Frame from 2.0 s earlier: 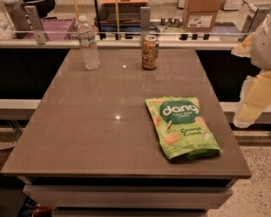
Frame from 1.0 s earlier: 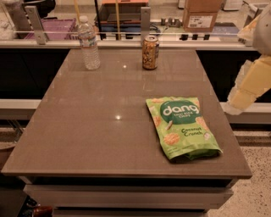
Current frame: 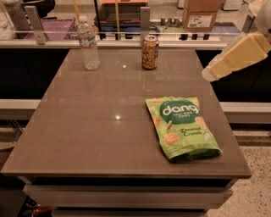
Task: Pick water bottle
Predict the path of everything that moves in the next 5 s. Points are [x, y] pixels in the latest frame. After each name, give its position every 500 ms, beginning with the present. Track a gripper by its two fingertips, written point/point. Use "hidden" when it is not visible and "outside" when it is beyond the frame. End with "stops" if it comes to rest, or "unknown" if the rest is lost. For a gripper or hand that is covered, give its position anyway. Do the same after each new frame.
robot gripper: [206, 75]/[250, 6] [197, 69]/[245, 8] [189, 65]/[238, 7] [180, 63]/[230, 5] [163, 58]/[215, 2] [150, 52]/[202, 4] [142, 46]/[191, 5] [132, 40]/[178, 4] [116, 34]/[159, 3] [104, 33]/[145, 5] [93, 35]/[133, 8]

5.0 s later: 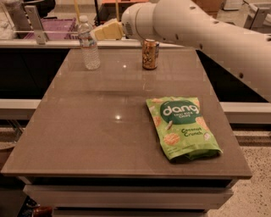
robot gripper: [93, 35]/[133, 8] [86, 38]/[128, 11] [81, 38]/[124, 11] [81, 37]/[123, 11] [89, 39]/[127, 13] [93, 40]/[129, 14] [91, 40]/[127, 14] [83, 40]/[117, 15] [74, 39]/[106, 15] [69, 36]/[89, 22] [71, 34]/[82, 25]

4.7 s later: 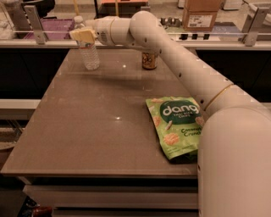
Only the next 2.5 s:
clear plastic water bottle: [86, 45] [85, 45] [84, 44] [85, 42] [89, 30] [90, 13]
robot gripper: [71, 34]/[84, 24] [71, 34]/[81, 25] [71, 34]/[79, 25] [72, 31]/[80, 23] [76, 19]/[85, 11] outside

